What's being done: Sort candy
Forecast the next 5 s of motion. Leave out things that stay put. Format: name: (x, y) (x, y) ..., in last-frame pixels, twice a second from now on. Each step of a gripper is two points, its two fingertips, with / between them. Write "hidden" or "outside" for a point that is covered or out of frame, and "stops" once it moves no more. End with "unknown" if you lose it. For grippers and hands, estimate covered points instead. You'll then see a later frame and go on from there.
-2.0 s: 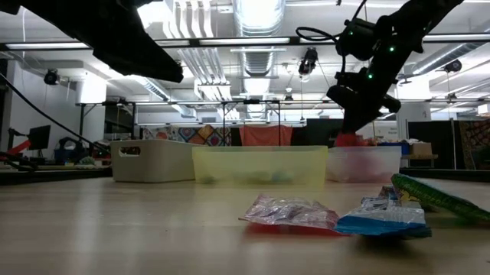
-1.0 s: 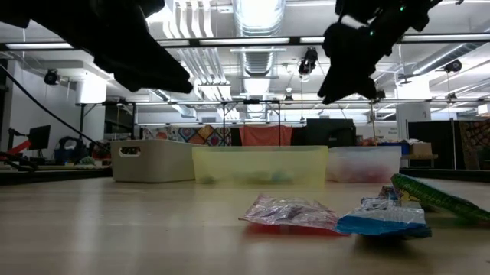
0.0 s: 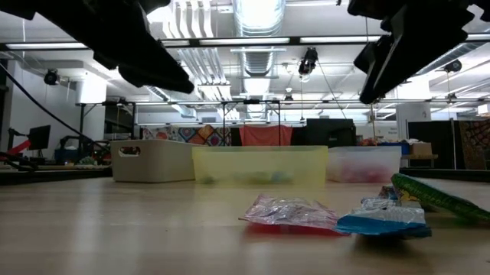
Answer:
green candy packet: (433, 198) (433, 198) (432, 191) (394, 155) (346, 113) (300, 74) (298, 76) (296, 78) (294, 77) (281, 78) (247, 108)
blue and white candy packet: (385, 218) (385, 218) (396, 216) (402, 217) (405, 220) stops
robot's left gripper: (191, 91)/(187, 84) (183, 76)/(178, 68) (183, 82)/(178, 74) (186, 76)/(181, 69) (212, 50)/(209, 37) (245, 57)/(249, 45) (267, 66)/(273, 53) (283, 75)/(291, 63) (285, 75)/(285, 75) (279, 80)/(279, 80) (237, 111)/(237, 111)
robot's right gripper: (378, 89)/(366, 98) (418, 153)/(381, 159) (420, 211)/(389, 206) (401, 199)/(396, 198) (333, 123)/(333, 123) (299, 74)/(299, 74) (297, 73)/(297, 73) (287, 68)/(287, 68) (287, 69)/(287, 69) (278, 62)/(285, 62) (276, 67)/(284, 70)

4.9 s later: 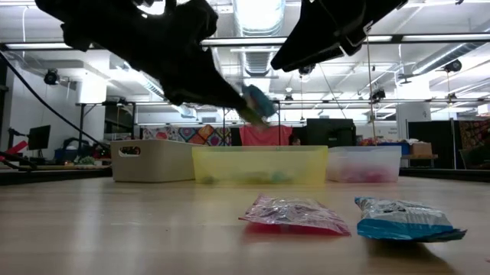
green candy packet: (255, 105) (213, 117) (172, 129) hidden hidden hidden hidden hidden hidden hidden hidden
blue and white candy packet: (405, 220) (405, 220) (405, 220) (405, 220) (405, 220) (405, 220) (405, 220) (407, 217) (396, 212) (366, 201) (305, 105)
robot's left gripper: (245, 104)/(245, 104) (183, 93)/(183, 93) (149, 119)/(149, 119) (153, 133)/(154, 135) (154, 131)/(158, 134) (191, 102)/(193, 101) (186, 55)/(182, 47) (184, 53)/(180, 45) (184, 53)/(180, 45) (186, 51)/(182, 43) (188, 49)/(186, 41)
robot's right gripper: (275, 66)/(284, 69) (277, 66)/(286, 70) (277, 67)/(286, 70) (277, 67)/(287, 71) (278, 67)/(287, 71) (314, 62)/(305, 82) (424, 101)/(373, 110) (437, 161)/(376, 155) (428, 222)/(370, 203) (396, 213)/(395, 213) (338, 118)/(338, 118)

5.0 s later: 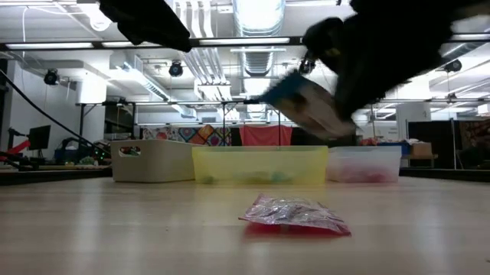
blue and white candy packet: (305, 105) (301, 183) (306, 183) (311, 183) (312, 184) (317, 188) (316, 188) (315, 188) (314, 188) (311, 186) (302, 168)
robot's left gripper: (188, 49)/(186, 41) (181, 42)/(178, 34) (176, 48)/(173, 41) (168, 48)/(163, 41) (171, 48)/(168, 41) (172, 54)/(170, 49) (178, 52)/(176, 46) (186, 40)/(185, 31) (188, 37)/(188, 27) (190, 34)/(190, 24) (190, 34)/(190, 24)
robot's right gripper: (338, 118)/(338, 118) (279, 102)/(279, 102) (281, 109)/(281, 109) (324, 152)/(324, 152) (309, 178)/(309, 178) (311, 172)/(311, 172) (314, 159)/(308, 158) (317, 174)/(300, 168) (322, 190)/(309, 184) (316, 202)/(307, 199) (311, 191)/(306, 190)

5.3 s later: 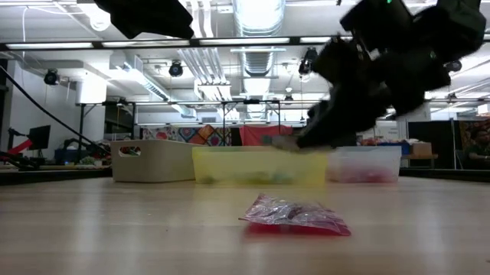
blue and white candy packet: (294, 144) (285, 152) (277, 160) (279, 170) (280, 176) stops
shiny pink candy packet: (293, 215) (293, 215) (293, 215) (293, 215) (293, 215) (293, 215) (293, 215) (293, 215) (296, 215) (299, 216) (318, 213)
robot's left gripper: (190, 34)/(190, 24) (191, 34)/(191, 26) (192, 33)/(193, 23) (191, 34)/(193, 21) (217, 63)/(215, 52) (207, 101)/(197, 93) (174, 110)/(161, 96) (163, 111)/(151, 90) (165, 107)/(153, 86) (171, 104)/(160, 84) (172, 105)/(164, 82)
robot's right gripper: (296, 146)/(293, 147) (270, 111)/(271, 111) (273, 148)/(277, 148) (282, 118)/(285, 123) (313, 78)/(305, 89) (372, 72)/(345, 87) (354, 142)/(310, 141) (332, 200)/(284, 184) (314, 225)/(271, 210) (317, 252)/(292, 242) (306, 234)/(305, 234)

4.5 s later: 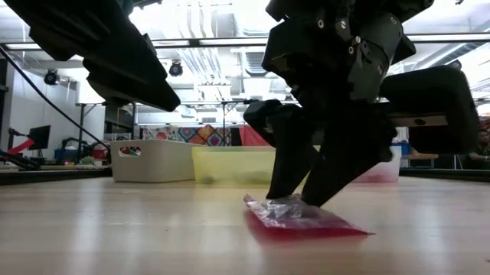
shiny pink candy packet: (299, 216) (318, 213) (308, 159) (277, 151) (288, 141) (309, 119) (328, 108) (342, 134) (351, 152) (355, 162) (357, 168)
robot's left gripper: (171, 104)/(160, 84) (172, 105)/(164, 82) (179, 102)/(174, 81) (165, 82)/(156, 62) (169, 61)/(163, 46) (162, 76)/(156, 67) (171, 45)/(165, 32) (171, 38)/(163, 26) outside outside outside
robot's right gripper: (317, 252)/(292, 242) (306, 234)/(305, 234) (294, 157)/(294, 157) (291, 138)/(291, 138) (308, 153)/(308, 153) (325, 108)/(325, 108) (346, 99)/(346, 99) (356, 130)/(356, 130) (358, 148)/(358, 148) (355, 148)/(355, 148) (353, 146)/(353, 146)

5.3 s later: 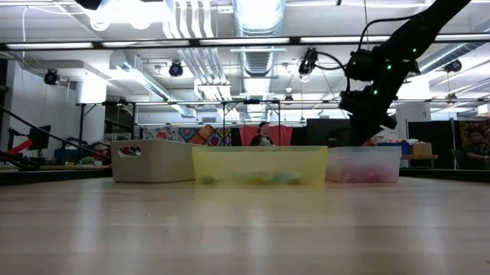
robot's left gripper: outside outside (128, 4)/outside (124, 28)/(122, 25) (113, 36)/(110, 33) (110, 26)/(108, 23) (111, 39)/(108, 36) (115, 64)/(112, 61) (115, 67)/(113, 63) stops
robot's right gripper: (351, 144)/(355, 145) (350, 89)/(350, 92) (370, 64)/(369, 67) (372, 71)/(370, 73) (373, 79)/(371, 81) (376, 70)/(374, 71) (382, 61)/(380, 62) (382, 61)/(380, 62) (383, 59)/(381, 61) (384, 71)/(382, 72) (398, 66)/(395, 66)

